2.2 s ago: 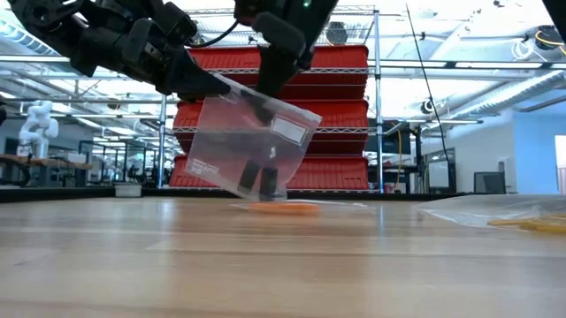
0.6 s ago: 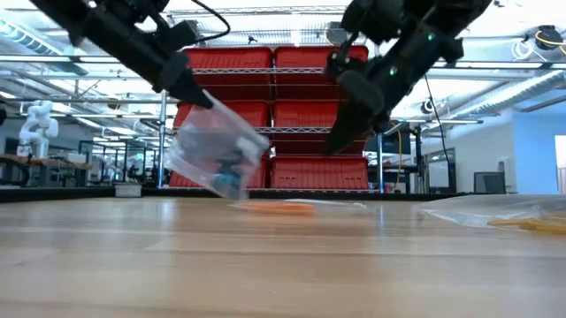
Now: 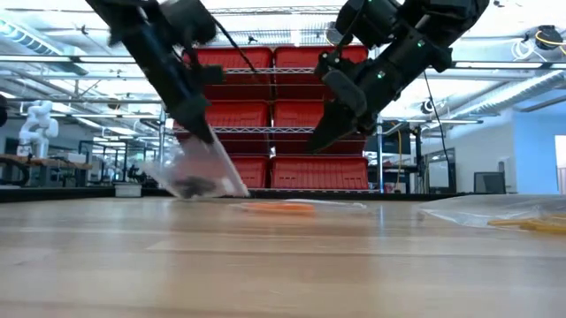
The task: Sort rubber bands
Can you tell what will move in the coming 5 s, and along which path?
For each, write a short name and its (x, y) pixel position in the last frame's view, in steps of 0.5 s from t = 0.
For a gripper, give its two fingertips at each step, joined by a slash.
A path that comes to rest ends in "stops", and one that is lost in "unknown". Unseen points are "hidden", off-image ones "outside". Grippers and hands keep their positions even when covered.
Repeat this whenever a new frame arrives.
clear zip bag with black bands: (196, 171) (239, 189) (255, 196) (251, 196) (245, 184) (274, 140) (279, 128) (282, 127) (288, 127) (293, 131) (295, 133)
robot's left gripper: (210, 142)/(210, 142) (271, 143)/(274, 140) (262, 134)/(264, 126) (257, 129)/(257, 121) (243, 121)/(241, 111) (242, 110)/(238, 101) (251, 85)/(243, 76) (251, 80)/(244, 72) (244, 75)/(244, 74) (251, 82)/(251, 82) (252, 83)/(252, 83)
robot's right gripper: (305, 149)/(309, 151) (296, 156)/(306, 164) (284, 174)/(306, 188) (277, 190)/(294, 201) (270, 165)/(271, 165) (285, 93)/(285, 93) (288, 77)/(288, 77) (289, 78)/(289, 78) (291, 70)/(291, 70) (263, 53)/(269, 63) (252, 76)/(256, 81)

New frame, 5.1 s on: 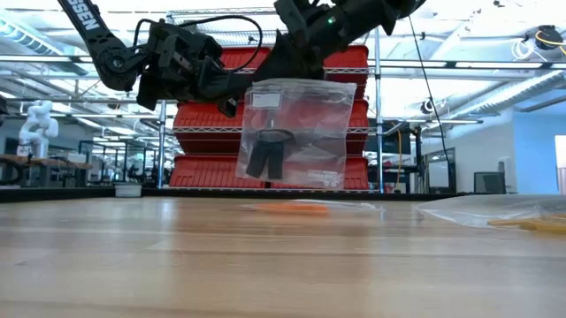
clear zip bag with black bands: (295, 133) (283, 143) (282, 144) (279, 143) (277, 142) (279, 142) (278, 143) (262, 157) (238, 178) (225, 193) (219, 199)
robot's left gripper: (252, 83)/(252, 83) (251, 87)/(251, 87) (251, 88)/(251, 88) (250, 84)/(250, 84) (248, 85)/(248, 85) (248, 85)/(248, 85) (248, 86)/(248, 86) (247, 88)/(247, 88) (213, 156)/(213, 156) (204, 166)/(204, 167) (224, 163)/(224, 161)
robot's right gripper: (253, 78)/(255, 80) (269, 88)/(269, 89) (305, 102)/(305, 102) (329, 115)/(329, 115) (330, 111)/(332, 111) (317, 104)/(321, 105) (323, 108)/(324, 108) (340, 117)/(341, 117) (340, 112)/(343, 111) (344, 120)/(346, 121) (331, 154)/(331, 154)

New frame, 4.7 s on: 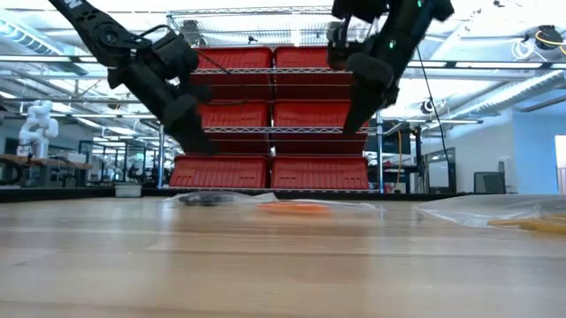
clear zip bag with black bands: (219, 199) (219, 199) (200, 197) (181, 200) (183, 200) (179, 200) (173, 200) stops
clear zip bag with yellow bands: (513, 213) (513, 213) (513, 213) (513, 213) (513, 213) (513, 213) (509, 212) (491, 210) (473, 207) stops
robot's left gripper: (213, 157)/(214, 155) (225, 183)/(225, 183) (191, 205)/(191, 205) (183, 189)/(183, 188) (206, 187)/(206, 187) (181, 202)/(181, 202) (193, 168)/(193, 168) (198, 164)/(198, 164) (202, 161)/(202, 161) (209, 128)/(210, 128) (199, 93)/(199, 92)
robot's right gripper: (344, 136)/(346, 136) (327, 152)/(327, 152) (319, 169)/(319, 169) (315, 204)/(315, 204) (318, 179)/(318, 179) (397, 174)/(397, 174) (491, 210)/(491, 210) (460, 209)/(460, 209) (431, 204)/(431, 204) (413, 173)/(413, 173) (372, 104)/(372, 104)

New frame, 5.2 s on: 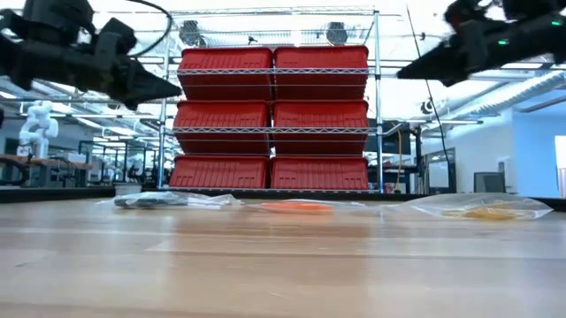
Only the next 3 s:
robot's left gripper: (183, 95)/(183, 94) (150, 98)/(150, 98) (155, 91)/(155, 90) (153, 103)/(153, 102) stops
robot's right gripper: (394, 77)/(394, 77) (435, 65)/(435, 65) (428, 83)/(428, 83) (427, 93)/(427, 93) stops

